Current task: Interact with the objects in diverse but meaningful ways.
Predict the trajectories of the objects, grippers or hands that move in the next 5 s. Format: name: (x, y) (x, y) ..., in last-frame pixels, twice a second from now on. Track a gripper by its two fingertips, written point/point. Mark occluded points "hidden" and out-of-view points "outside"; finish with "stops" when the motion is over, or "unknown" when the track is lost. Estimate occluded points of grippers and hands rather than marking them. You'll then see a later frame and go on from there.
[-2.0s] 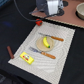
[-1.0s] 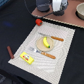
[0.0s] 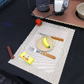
gray long-handled pan: (59, 6) (59, 7) (60, 7) (58, 9) (57, 10) stops
gripper: (60, 9)/(60, 9) (61, 8)/(61, 7) (62, 10)/(62, 10) (62, 12)/(61, 12) (60, 13)/(60, 12) (61, 13)/(60, 11) (65, 12)/(63, 6) (65, 5)/outside (60, 2)/outside (53, 2)/outside (48, 2)/outside

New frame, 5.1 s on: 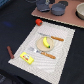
gripper: (48, 1)/outside outside (38, 1)/outside (36, 3)/outside (35, 5)/(41, 1) (34, 6)/(40, 2) (34, 6)/(40, 3) (34, 7)/(40, 3) (34, 8)/(40, 4) (34, 8)/(40, 4) (36, 7)/(39, 5)

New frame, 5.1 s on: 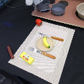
gray two-handled pot: (43, 4) (42, 5) (42, 3) (39, 2) (36, 3) (32, 7) (27, 12) (20, 18) (17, 23) (17, 27) (18, 30)
gripper: (36, 7)/(39, 6) (37, 6)/(37, 6) (37, 5)/(38, 5) (34, 2)/(34, 2) (30, 3)/(30, 3) (26, 7)/(26, 7) (20, 12)/(20, 12) (12, 18)/(12, 18) (6, 24)/(6, 24) (8, 27)/(8, 27) (9, 30)/(10, 30)

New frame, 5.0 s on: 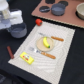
gray two-handled pot: (18, 30) (20, 32) (19, 34) stops
gripper: (9, 30)/(10, 30) (11, 32)/(11, 32) (10, 33)/(14, 32) (5, 27)/(17, 24) (9, 22)/(22, 19) (21, 20)/(33, 16) (31, 19)/(41, 15) (35, 18)/(44, 13) (35, 19)/(44, 15) (35, 21)/(43, 16) (36, 21)/(43, 16)

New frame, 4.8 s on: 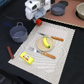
red toy tomato: (39, 22) (39, 22) (39, 22) (40, 23) (41, 22) (44, 16) (48, 8) (52, 3) (55, 1) (55, 3) (56, 6)
gripper: (36, 21)/(43, 16) (36, 22)/(44, 17) (37, 24)/(44, 19) (38, 25)/(43, 22) (40, 24)/(44, 22) (42, 17)/(47, 14) (47, 9)/(51, 6) (51, 4)/(55, 0) (53, 2)/outside (55, 3)/(61, 1) (55, 5)/(61, 4)

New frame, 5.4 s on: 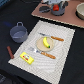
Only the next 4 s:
red toy tomato: (56, 8) (57, 9) (57, 10) (57, 11) (57, 10) (57, 10) hidden hidden hidden
gripper: (54, 7)/(61, 6) (53, 4)/(63, 3) outside outside outside (51, 6)/(63, 6) (47, 16)/(59, 16) (42, 25)/(54, 23) (42, 33)/(53, 29)

